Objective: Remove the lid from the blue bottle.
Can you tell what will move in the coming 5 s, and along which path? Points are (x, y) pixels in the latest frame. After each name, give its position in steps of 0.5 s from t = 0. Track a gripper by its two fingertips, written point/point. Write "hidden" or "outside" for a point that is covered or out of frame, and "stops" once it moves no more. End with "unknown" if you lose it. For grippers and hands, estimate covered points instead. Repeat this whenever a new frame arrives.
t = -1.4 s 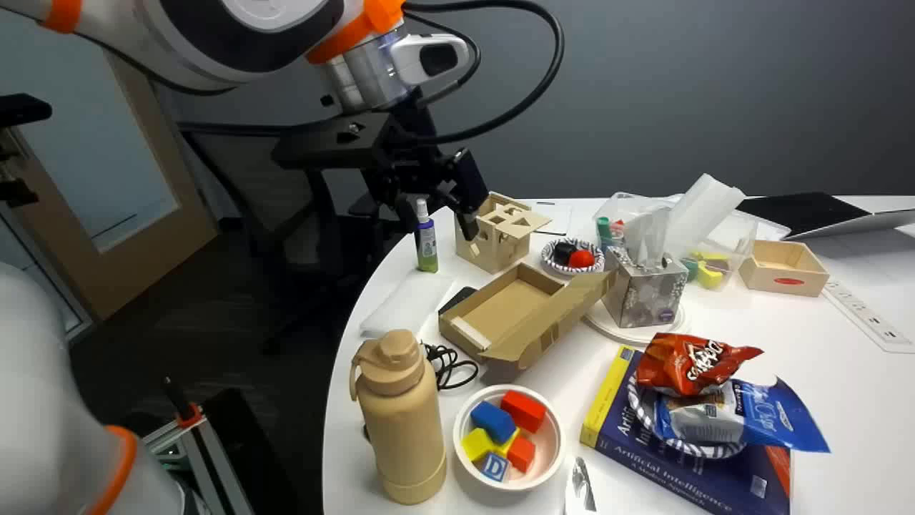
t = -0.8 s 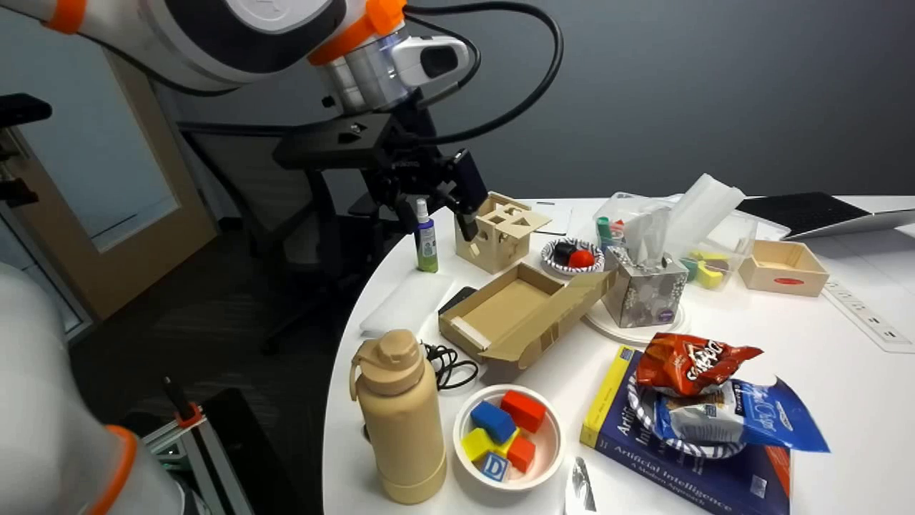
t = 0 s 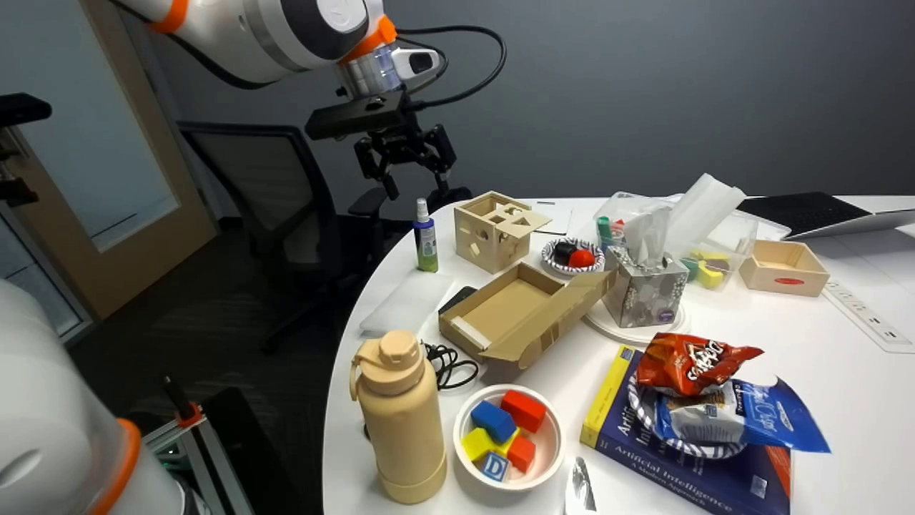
gripper: (445, 193)/(399, 199) (453, 198)/(411, 201) (436, 193)/(397, 196) (428, 198)/(391, 201) (440, 200)/(404, 204) (441, 199)/(406, 203) (439, 198)/(404, 202) (439, 200)/(403, 204) (437, 201)/(403, 205) (433, 205)/(411, 207) (429, 205)/(417, 206)

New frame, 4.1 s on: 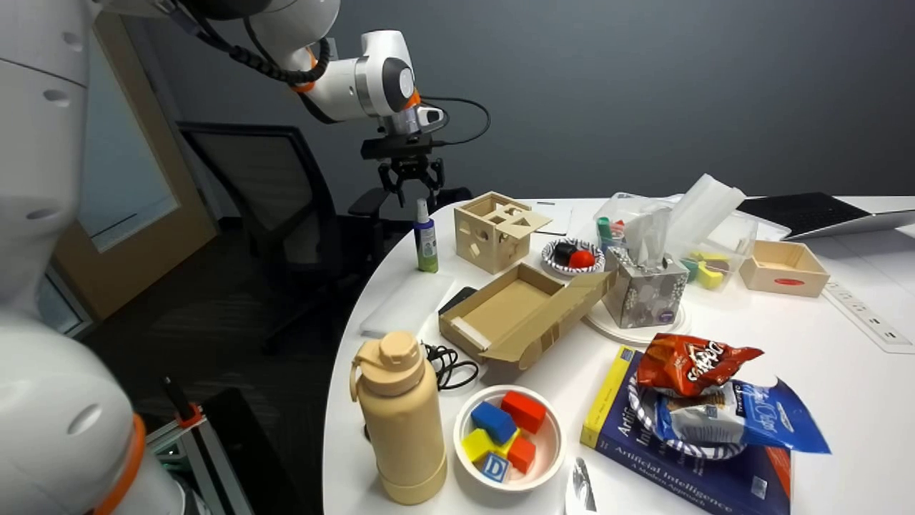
clear plastic bottle lid: (422, 210) (421, 206) (420, 202) (423, 198) (426, 182) (439, 170) (447, 207) (454, 249) (456, 262) (458, 274) (459, 279)
gripper: (435, 203)/(406, 206) (433, 205)/(411, 207) (428, 203)/(419, 204) (431, 197)/(421, 198) (433, 182)/(424, 183) (447, 168)/(437, 170) (461, 211)/(451, 212) (459, 248)/(450, 246) (466, 264)/(457, 262) (465, 275)/(455, 273) (476, 272)/(448, 266)

